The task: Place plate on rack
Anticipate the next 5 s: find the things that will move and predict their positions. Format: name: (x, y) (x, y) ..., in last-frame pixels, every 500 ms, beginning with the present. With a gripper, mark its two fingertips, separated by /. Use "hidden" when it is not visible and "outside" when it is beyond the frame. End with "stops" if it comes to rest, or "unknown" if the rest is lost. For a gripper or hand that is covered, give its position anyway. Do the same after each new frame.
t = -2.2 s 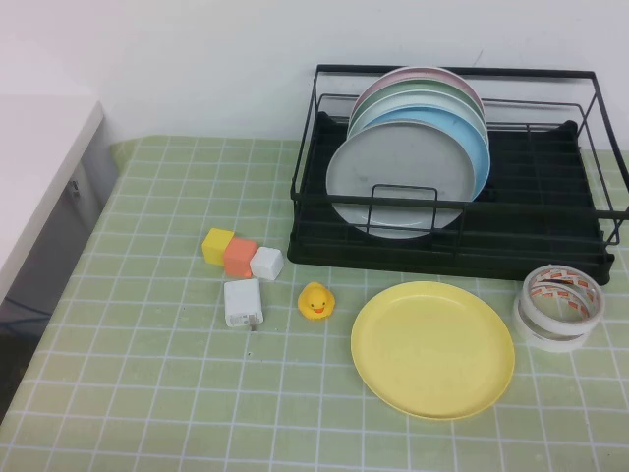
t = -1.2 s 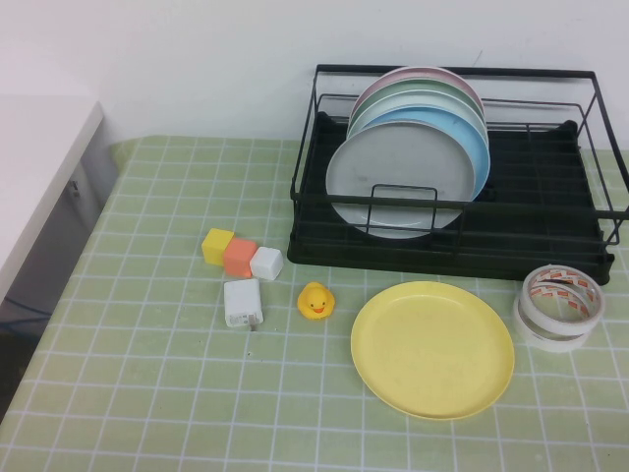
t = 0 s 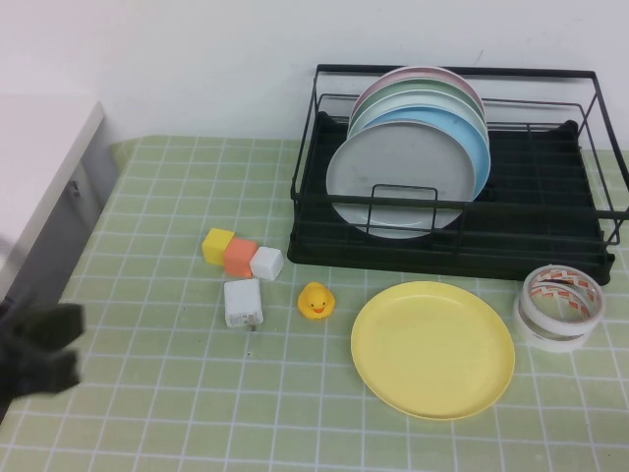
yellow plate: (432, 349) (432, 349) (432, 349) (432, 349) (434, 350) (435, 352) (448, 349) (463, 346) (453, 341) (449, 340) (445, 339)
robot's left gripper: (78, 315)/(78, 315) (228, 324)/(229, 324) (324, 328)/(360, 335) (348, 344)/(376, 348) (347, 348)/(375, 351) (358, 351)/(371, 352) (379, 347)/(379, 347) (391, 336)/(391, 336) (366, 321)/(367, 321) (351, 314)/(352, 314) (354, 315)/(355, 315)
robot's right gripper: outside outside outside outside outside outside outside outside outside outside (556, 248)/(579, 241)

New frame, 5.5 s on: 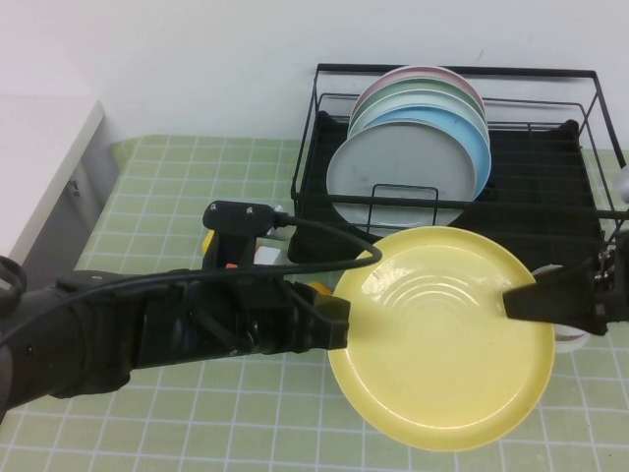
yellow plate: (441, 338) (432, 340) (421, 296) (417, 228) (415, 157) (410, 109) (403, 126) (408, 125) (414, 126) (417, 129) (424, 175)
robot's left gripper: (348, 312)/(349, 312) (344, 310)/(344, 311) (297, 260)/(337, 263) (186, 296)/(187, 296) (70, 325)/(70, 325) outside outside outside outside stops
robot's right gripper: (502, 303)/(513, 295) (471, 342)/(475, 336) (464, 306)/(467, 299) (470, 156)/(473, 145) (466, 105)/(468, 93) (444, 97)/(447, 87) (438, 118)/(440, 109) (448, 111)/(451, 102) (452, 115)/(454, 106) (453, 117)/(456, 108) (460, 125)/(468, 97)

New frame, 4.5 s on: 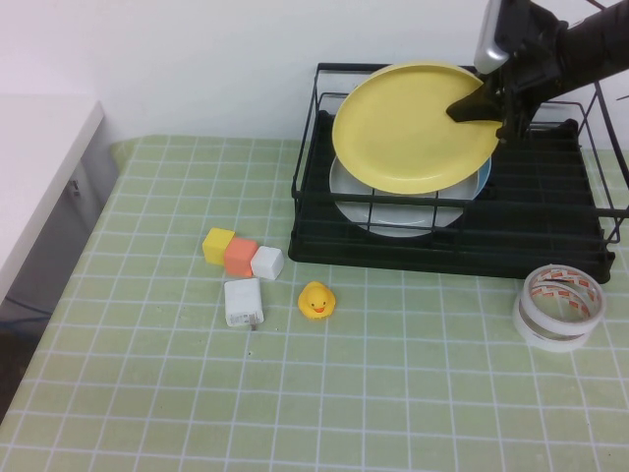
yellow plate: (417, 129) (424, 175) (418, 185) (413, 195) stops
robot's right gripper: (453, 117)/(456, 108) (460, 125)/(468, 97) (453, 86)/(464, 59) (499, 6)/(500, 4) outside outside outside outside outside outside outside

